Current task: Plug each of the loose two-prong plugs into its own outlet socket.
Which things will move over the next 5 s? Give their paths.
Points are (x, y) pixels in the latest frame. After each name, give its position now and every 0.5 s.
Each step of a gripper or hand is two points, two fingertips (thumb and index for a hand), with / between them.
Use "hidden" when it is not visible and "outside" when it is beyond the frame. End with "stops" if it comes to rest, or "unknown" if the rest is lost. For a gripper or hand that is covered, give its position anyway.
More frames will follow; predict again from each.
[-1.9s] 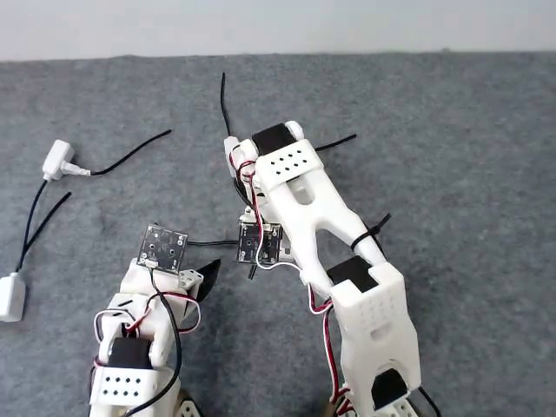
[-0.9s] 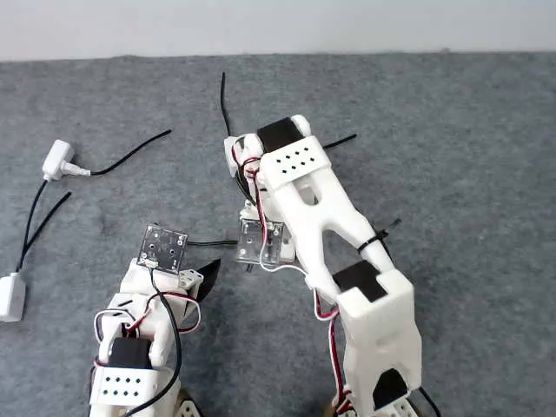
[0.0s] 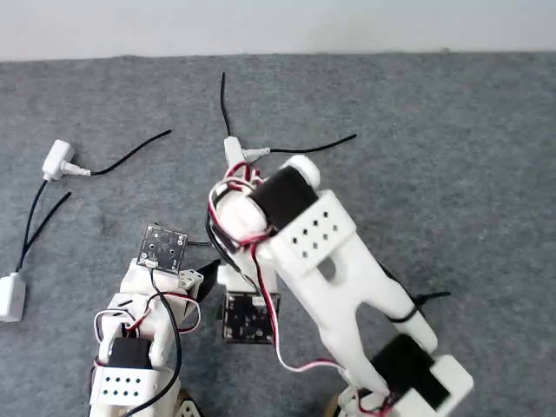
white two-prong plug with black cord: hidden (253, 262) (252, 268) (250, 274) (249, 280) (275, 246) hidden hidden hidden (278, 236) (267, 242)
right gripper: (249, 238)/(264, 239) (245, 250)/(261, 252) (244, 256)/(260, 257) (243, 261)/(259, 263) (242, 267)/(258, 268) (268, 237)/(283, 240) (291, 215)/(304, 221) (298, 209)/(311, 215) (295, 211)/(308, 216) (272, 233)/(285, 235) (260, 239)/(274, 241)
human hand: outside (195, 311)/(206, 220) (172, 322)/(158, 246) (148, 332)/(110, 271) (124, 343)/(63, 297) outside outside outside outside outside outside

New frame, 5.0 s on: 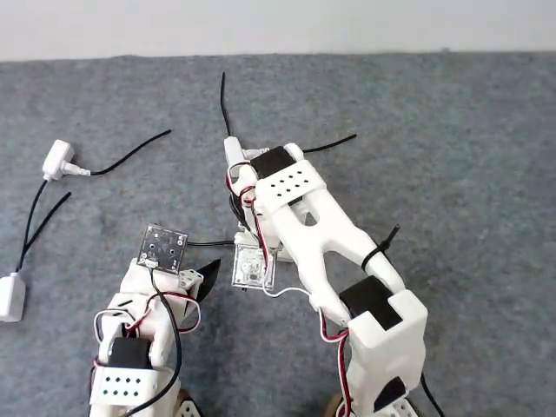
white outlet socket with black cord: (274, 248) (275, 248) (279, 249) (281, 250) (281, 249) (279, 246) (274, 241) (268, 233) (267, 231) (265, 229) (263, 227)
right gripper: (260, 239)/(274, 241) (262, 240)/(276, 241) (266, 241)/(279, 243) (269, 244)/(283, 246) (270, 247)/(284, 249) (268, 246)/(282, 248) (266, 244)/(280, 246) (262, 238)/(276, 240) (261, 236)/(275, 239) (260, 234)/(273, 237) (258, 232)/(272, 234)

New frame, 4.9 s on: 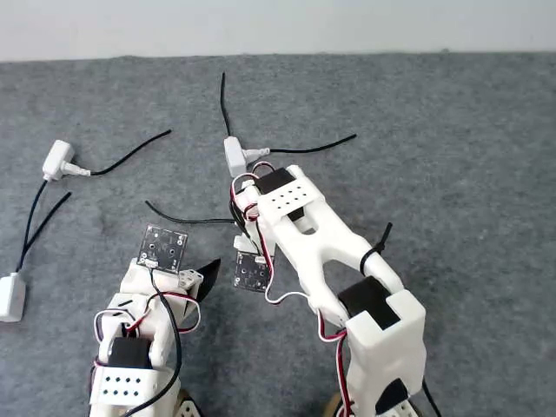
white outlet socket with black cord: (263, 227) (263, 226) (262, 225) (262, 224) (261, 224) (259, 221) (255, 217) stops
right gripper: (258, 232)/(272, 235) (258, 231)/(271, 234) (257, 230)/(271, 233) (256, 230)/(270, 232) (256, 229)/(270, 232) (254, 227)/(268, 230) (251, 224)/(265, 227) stops

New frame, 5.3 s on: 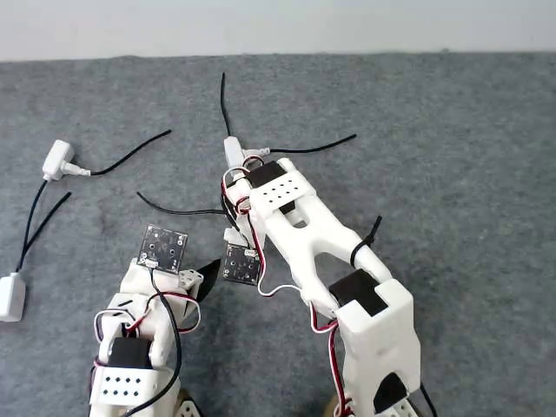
white outlet socket with black cord: (255, 217) (255, 217) (255, 217) (255, 217) (255, 219) (254, 224) (254, 230) stops
white two-prong plug with black cord: hidden hidden hidden (259, 228) (259, 231) (261, 240) (263, 250) stops
left gripper: (162, 246)/(221, 259) (162, 246)/(221, 259) (162, 246)/(221, 259) (162, 246)/(221, 259) (162, 246)/(221, 259) (162, 251)/(221, 264) (161, 254)/(220, 267) (113, 213)/(181, 216) (64, 202)/(155, 204) (109, 261)/(189, 277) (131, 250)/(194, 264)
right gripper: (250, 223)/(264, 226) (250, 223)/(264, 226) (250, 223)/(264, 226) (224, 214)/(265, 226) (219, 220)/(266, 229) (223, 213)/(274, 225) (232, 172)/(287, 198) (261, 139)/(312, 174) (327, 178)/(369, 203) (359, 264)/(387, 271) (356, 279)/(369, 284)

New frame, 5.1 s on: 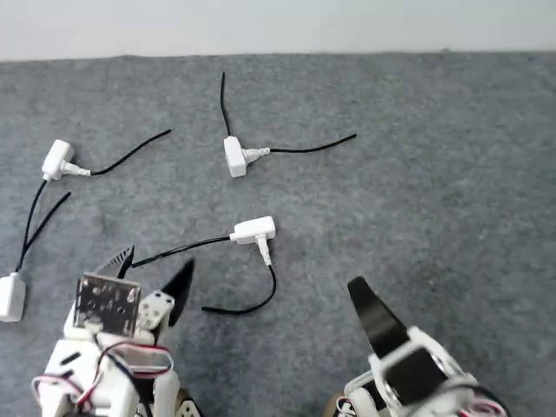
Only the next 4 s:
left gripper: (134, 245)/(194, 258) (152, 256)/(182, 263) (161, 264)/(173, 267) (159, 269)/(170, 271) (160, 279)/(171, 281) stops
right gripper: (354, 279)/(364, 283) (381, 263)/(391, 265) (379, 259)/(389, 259) (345, 271)/(354, 268) (343, 294)/(351, 291) (340, 303)/(349, 300) stops

